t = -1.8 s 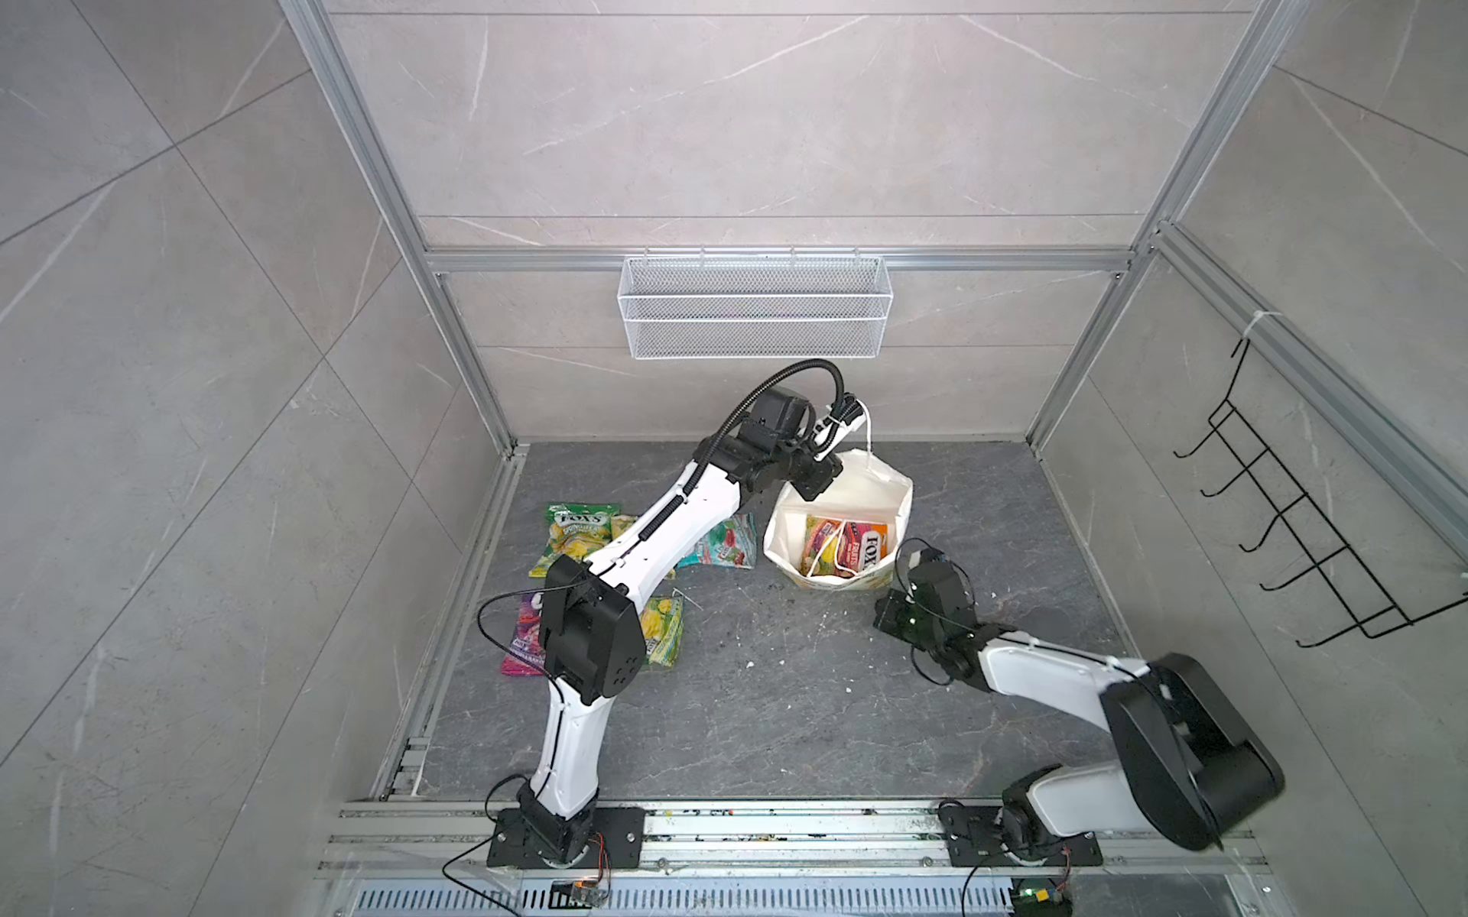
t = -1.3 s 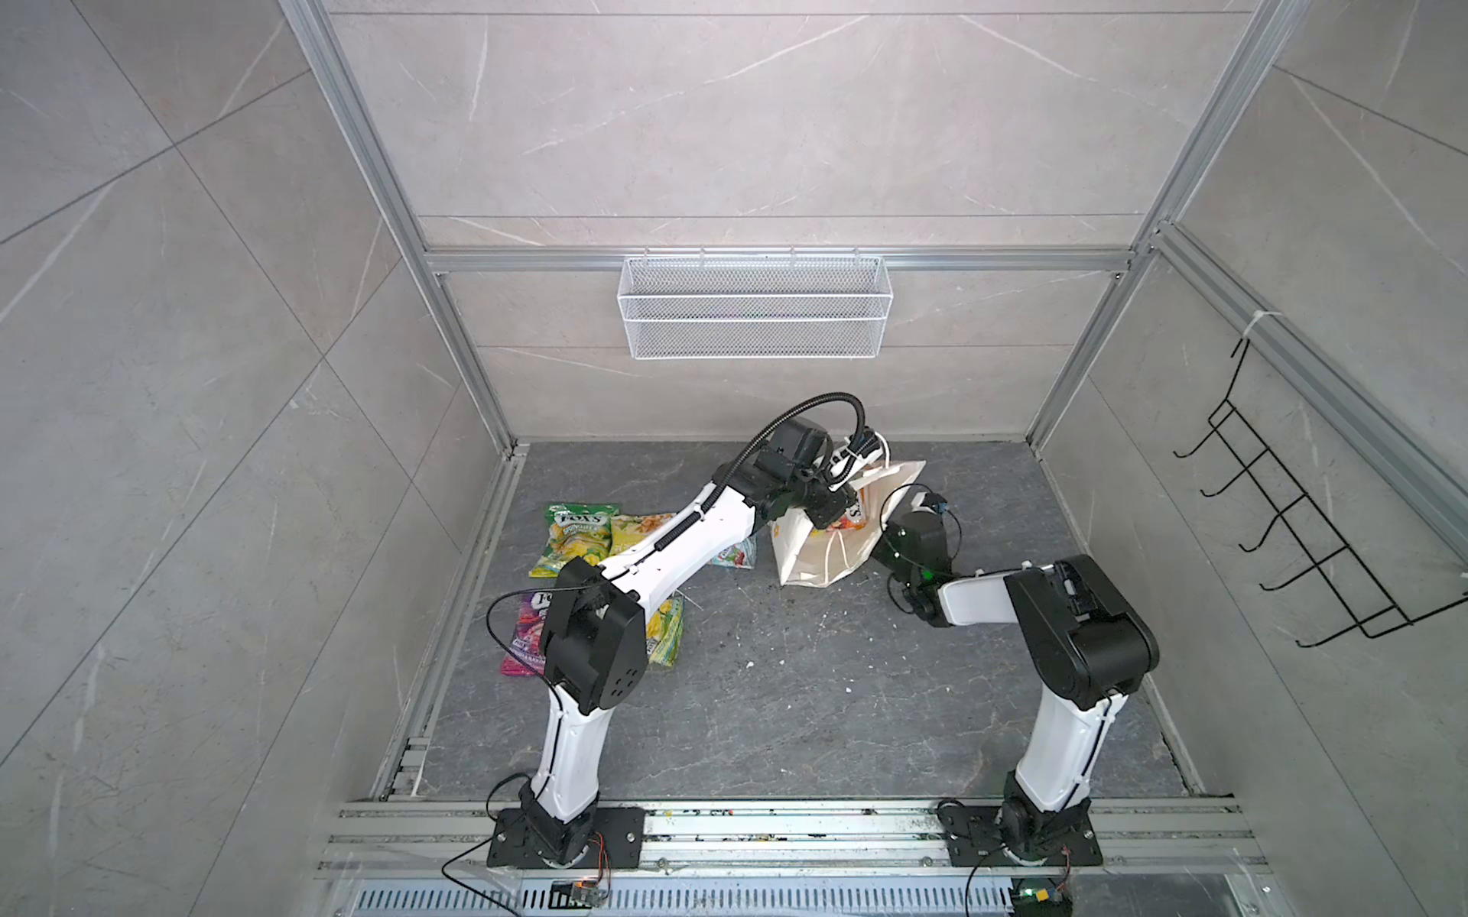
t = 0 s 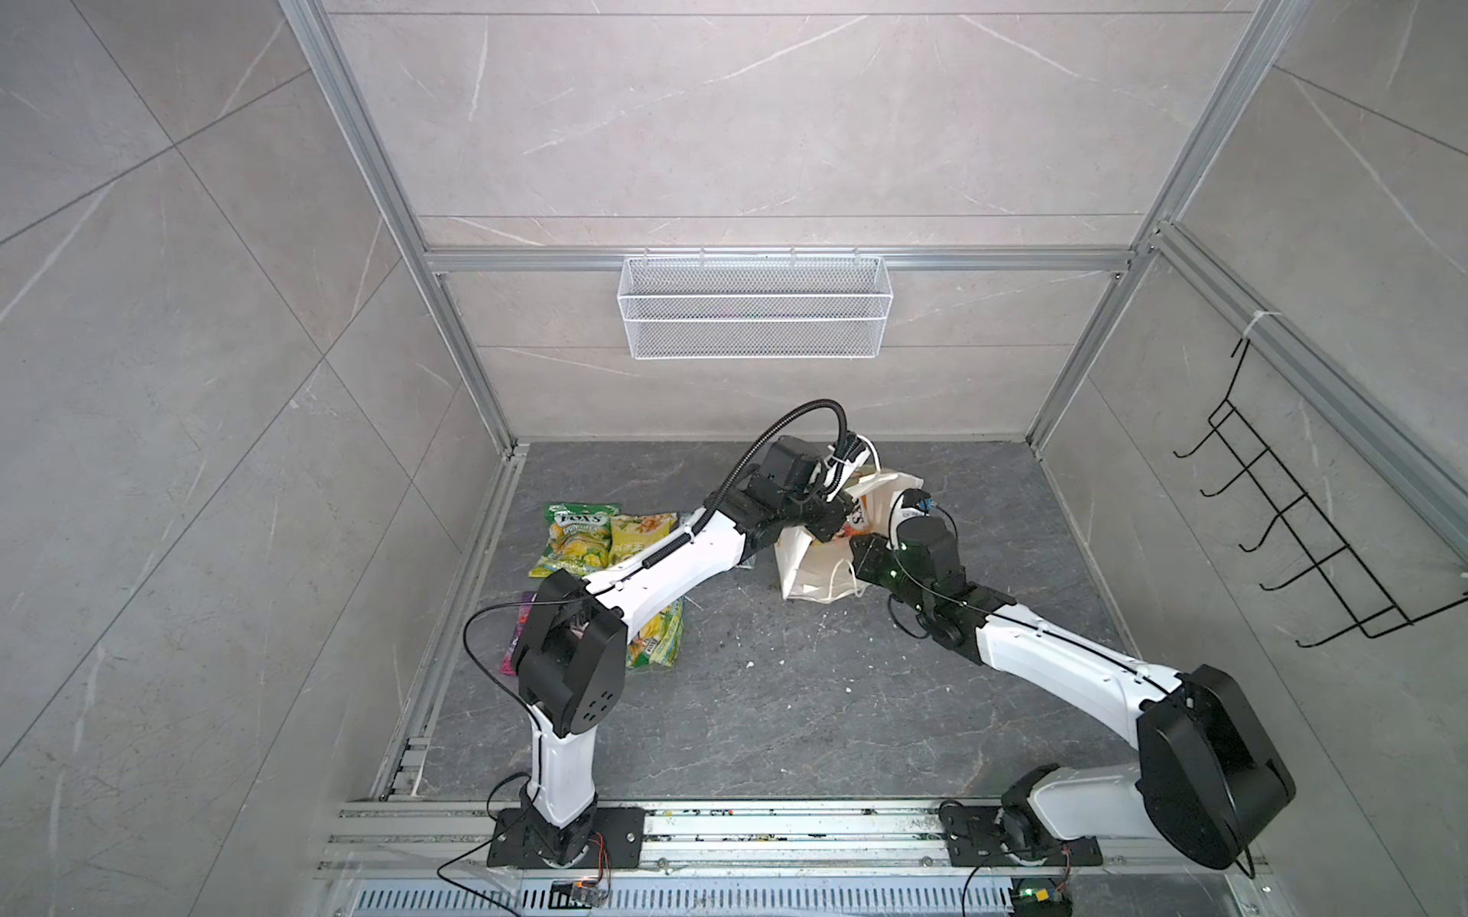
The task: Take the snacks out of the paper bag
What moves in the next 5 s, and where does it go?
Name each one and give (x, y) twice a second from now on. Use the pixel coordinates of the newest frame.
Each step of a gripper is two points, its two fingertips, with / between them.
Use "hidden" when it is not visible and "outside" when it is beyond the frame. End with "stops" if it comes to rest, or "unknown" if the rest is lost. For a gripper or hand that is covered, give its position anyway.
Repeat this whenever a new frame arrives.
white printed paper bag: (842, 534) (857, 537) (868, 544) (859, 550) (863, 549) (868, 544) (874, 539) stops
robot's left gripper: (849, 498)/(849, 499) (851, 506)/(852, 506) (872, 533)/(873, 534) (876, 541)/(876, 541) (875, 534)/(876, 535) (869, 540)/(870, 541) (875, 538)/(875, 539) (879, 537)/(880, 537) (887, 532)/(888, 532) (885, 537)/(886, 538) (877, 529)/(877, 529)
robot's right gripper: (852, 539)/(856, 541) (879, 578)/(886, 580) (893, 557)/(917, 561) (899, 524)/(907, 527) (866, 575)/(873, 578) (865, 565)/(877, 571) (839, 534)/(852, 545) (849, 544)/(867, 562) (867, 548)/(889, 565) (856, 566)/(878, 585) (847, 538)/(859, 557)

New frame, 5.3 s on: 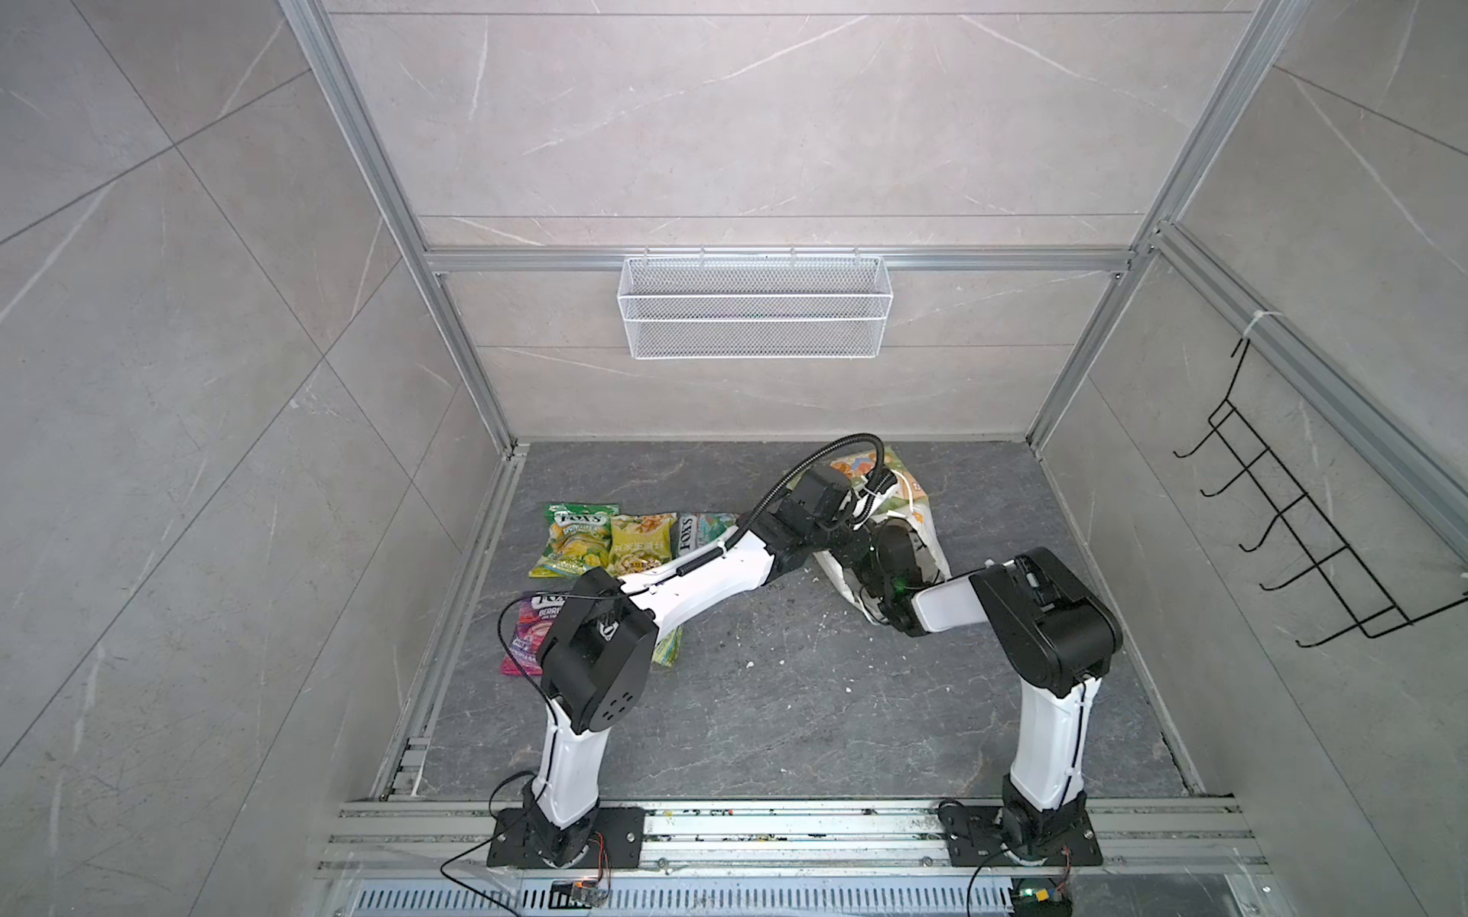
white printed paper bag: (878, 534) (883, 539) (899, 525) (857, 510) (856, 493) (872, 487) (862, 495) (825, 497) (809, 500) (854, 523) (889, 541)
orange Fox's candy packet: hidden hidden (888, 534) (883, 488) (934, 430) (1009, 401) (1011, 425) (989, 430) (972, 435) (958, 444) (945, 453)
robot's left gripper: (876, 527)/(877, 527) (881, 529)/(881, 530) (883, 495)/(883, 496) (847, 470)/(848, 471) (848, 451)/(849, 451) (851, 466)/(852, 466) (813, 466)/(852, 466) (768, 437)/(813, 448) (816, 440)/(823, 442) (889, 438)/(900, 438) (850, 480)/(877, 486)
robot's right gripper: (855, 544)/(858, 548) (862, 542)/(864, 545) (882, 528)/(885, 531) (881, 487)/(884, 489) (922, 418)/(925, 420) (1031, 402)/(1035, 404) (1008, 428)/(1013, 429) (978, 430)/(983, 431) (977, 438)/(981, 439) (1015, 438)/(1020, 439) (933, 454)/(937, 454)

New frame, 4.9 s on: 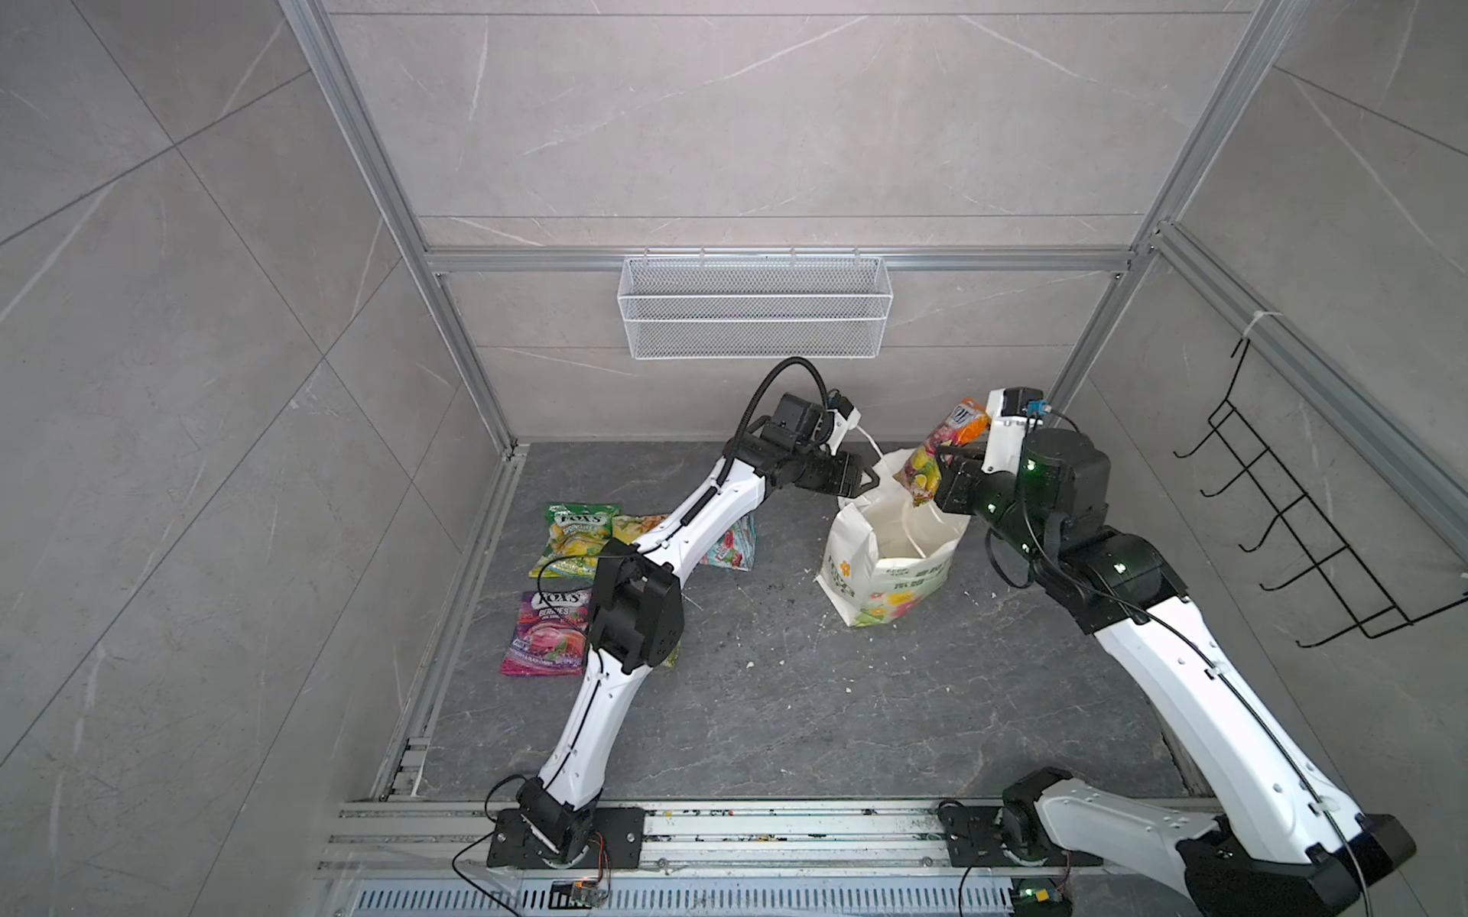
white printed paper bag: (890, 541) (887, 543) (882, 540) (884, 539) (889, 539) (893, 534) (895, 531) (895, 530) (895, 530) (895, 530) (932, 525)
orange Fox's candy packet: (947, 452) (935, 459) (929, 463) (929, 454) (909, 413) (803, 530) (736, 596) (716, 609) stops
robot's left gripper: (854, 479)/(880, 483) (843, 466)/(878, 480) (846, 451)/(887, 468) (834, 444)/(877, 464) (730, 425)/(788, 456) (648, 553)/(706, 575) (618, 593)/(678, 607) (626, 597)/(685, 610) (626, 588)/(685, 599) (601, 563)/(665, 571) (552, 602)/(615, 597)
robot's right gripper: (941, 451)/(945, 451) (923, 463)/(927, 464) (923, 463)/(928, 464) (922, 461)/(927, 462) (921, 401)/(926, 401) (792, 542)/(795, 540) (734, 603)/(737, 601) (708, 597)/(714, 596) (716, 576)/(743, 567) (821, 537)/(867, 519) (950, 577)/(1006, 582)

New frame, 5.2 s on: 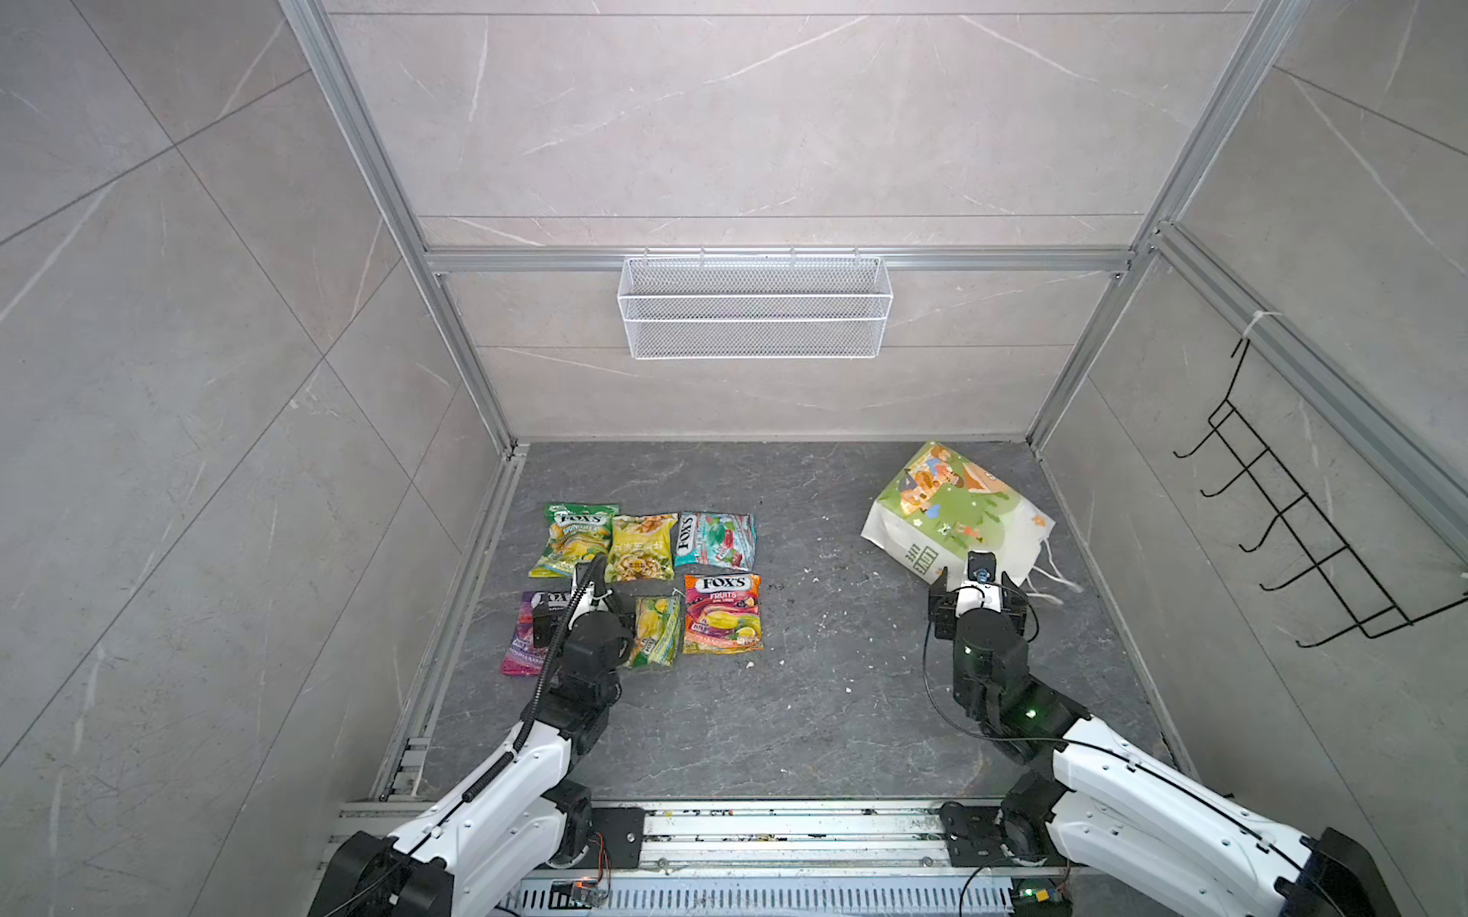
white printed paper bag: (957, 523) (970, 514) (973, 514) (973, 514) (967, 498) (911, 487) (830, 511) (829, 508) (846, 500) stops
robot's left gripper: (548, 597)/(611, 589) (624, 527)/(682, 539) (654, 522)/(709, 542) (657, 522)/(711, 542) (653, 519)/(709, 538) (643, 524)/(700, 542) stops
robot's right gripper: (946, 570)/(1001, 574) (1023, 502)/(1067, 525) (1043, 527)/(1064, 563) (1031, 521)/(1038, 533) (1015, 494)/(1015, 494) (888, 464)/(890, 464) (810, 468)/(812, 467) (801, 483)/(802, 482) (830, 472)/(832, 471) (814, 491)/(826, 485) (783, 483)/(827, 465)

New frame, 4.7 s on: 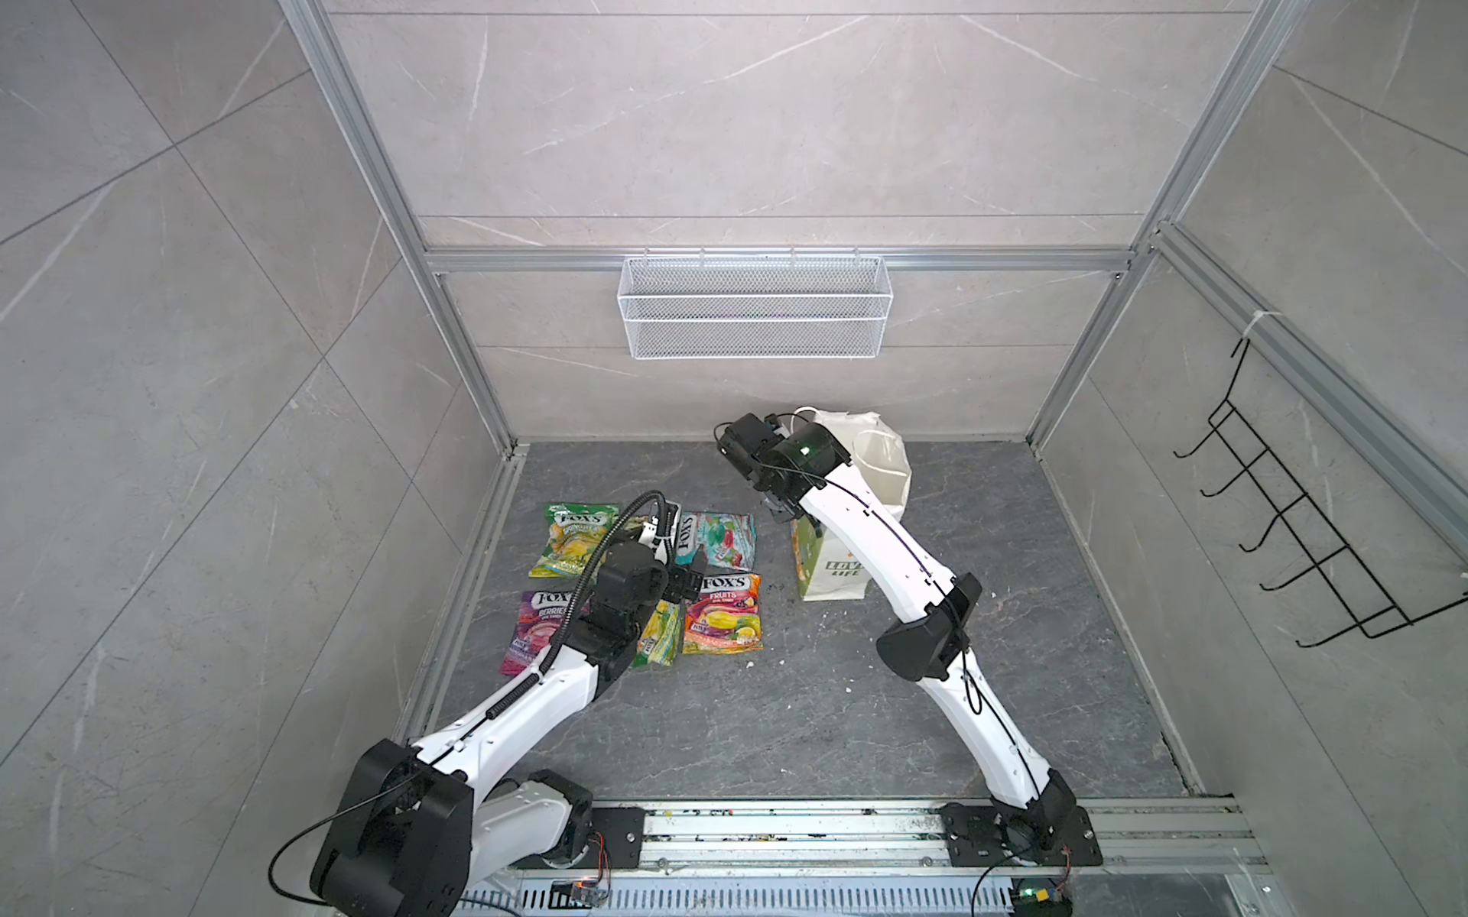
robot's left gripper: (642, 530)/(699, 547) (639, 526)/(696, 542) (555, 542)/(617, 536) (526, 598)/(584, 585) (552, 586)/(606, 579) (552, 582)/(607, 575) stops
robot's right gripper: (801, 495)/(827, 481) (791, 457)/(846, 439) (955, 498)/(1031, 498) (947, 569)/(1009, 576) (931, 568)/(990, 571) stops

